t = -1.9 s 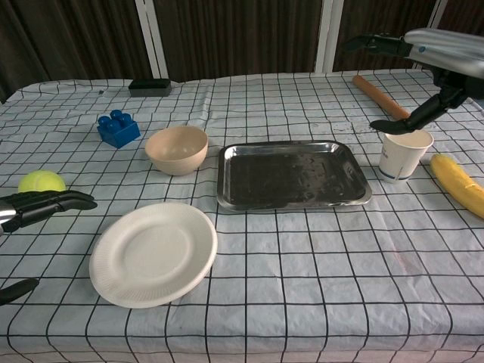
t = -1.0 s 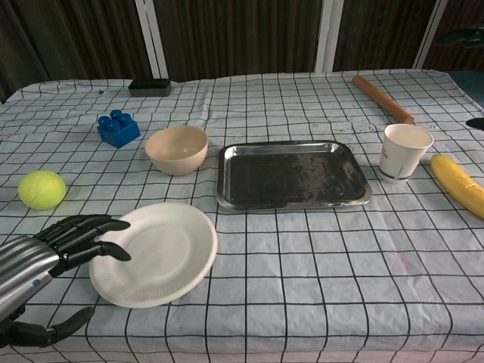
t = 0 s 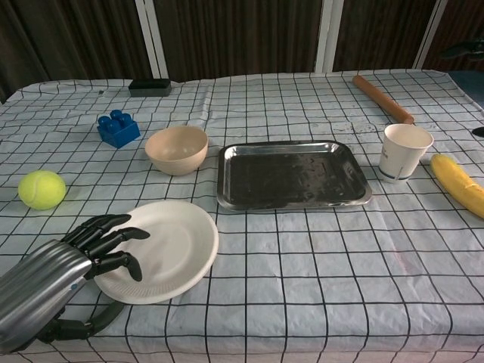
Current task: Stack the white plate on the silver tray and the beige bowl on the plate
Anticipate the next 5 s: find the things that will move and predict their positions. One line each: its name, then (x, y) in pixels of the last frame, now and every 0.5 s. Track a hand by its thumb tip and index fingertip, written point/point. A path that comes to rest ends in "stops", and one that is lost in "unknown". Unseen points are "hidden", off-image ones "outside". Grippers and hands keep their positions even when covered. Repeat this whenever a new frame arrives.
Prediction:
white paper plate: (155, 252) (161, 243) (162, 231) (142, 203) (163, 134) (210, 145) (242, 172) (246, 182) (254, 181) (263, 180) (263, 180)
left robot hand: (124, 302)/(139, 280) (135, 289)/(134, 282) (124, 257)/(126, 252) (97, 197)/(100, 192) (120, 113)/(122, 109) (174, 128)/(176, 124) (209, 168)/(214, 160) (210, 201)/(223, 152) (154, 210)/(173, 134) outside outside
right robot hand: (471, 132)/(441, 54) (482, 130)/(455, 51) (482, 128)/(464, 46) outside outside outside outside outside outside (470, 147)/(429, 87) (311, 193)/(271, 189)

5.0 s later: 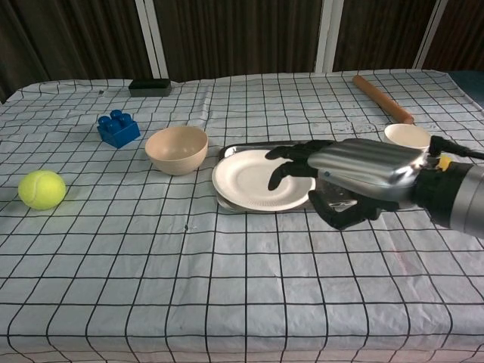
beige bowl: (177, 150) (177, 150) (177, 150) (177, 150) (177, 150) (178, 150) (184, 151) (194, 140) (229, 113) (264, 109) (265, 143)
right robot hand: (311, 193)/(271, 189) (292, 217)/(260, 216) (320, 196)/(293, 195) (320, 172)/(291, 147) (237, 168)/(221, 123) (201, 173)/(191, 148) (199, 173)/(195, 162) (200, 152)/(199, 144) (236, 120)/(235, 111) (275, 116)/(274, 107) (275, 155)/(273, 147)

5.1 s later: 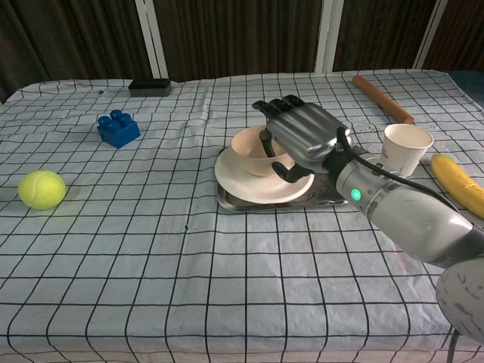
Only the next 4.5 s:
white paper cup: (404, 153) (404, 153) (404, 153) (404, 153) (412, 148) (387, 109) (285, 104) (274, 139) (271, 143) (269, 146)
right robot hand: (274, 164)/(271, 157) (285, 172)/(255, 125) (382, 135)/(350, 84) (438, 162)/(419, 138) (417, 166)/(417, 147) (388, 129)/(392, 104) (284, 123)/(285, 99) (272, 157)/(273, 137) (277, 153)/(274, 140) (292, 139)/(273, 102)

